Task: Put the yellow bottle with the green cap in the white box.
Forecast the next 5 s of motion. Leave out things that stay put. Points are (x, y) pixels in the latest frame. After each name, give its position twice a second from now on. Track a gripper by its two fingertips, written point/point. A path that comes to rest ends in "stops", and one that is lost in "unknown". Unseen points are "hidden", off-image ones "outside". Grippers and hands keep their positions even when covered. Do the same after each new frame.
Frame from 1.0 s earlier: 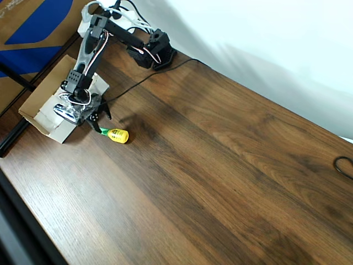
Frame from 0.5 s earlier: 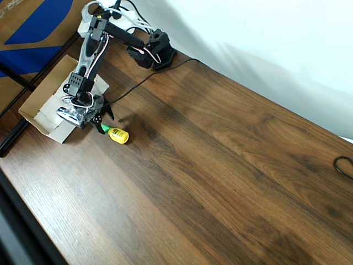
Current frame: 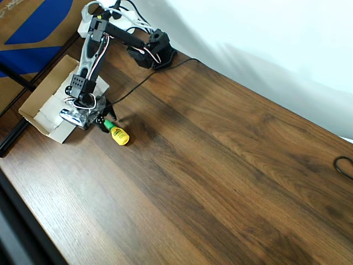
yellow bottle with green cap: (117, 133) (124, 125) (105, 113) (89, 103) (74, 94) (65, 77) (65, 79) (66, 88) (68, 97) (70, 104) (70, 104)
gripper: (95, 145)/(104, 149) (95, 143)/(98, 145) (74, 130)/(77, 132) (53, 111)/(56, 113) (37, 93)/(38, 96) (33, 69)/(33, 72) (31, 71)/(32, 74) (25, 90)/(25, 93) (29, 89)/(30, 96) (32, 81)/(32, 81) (67, 85)/(67, 85)

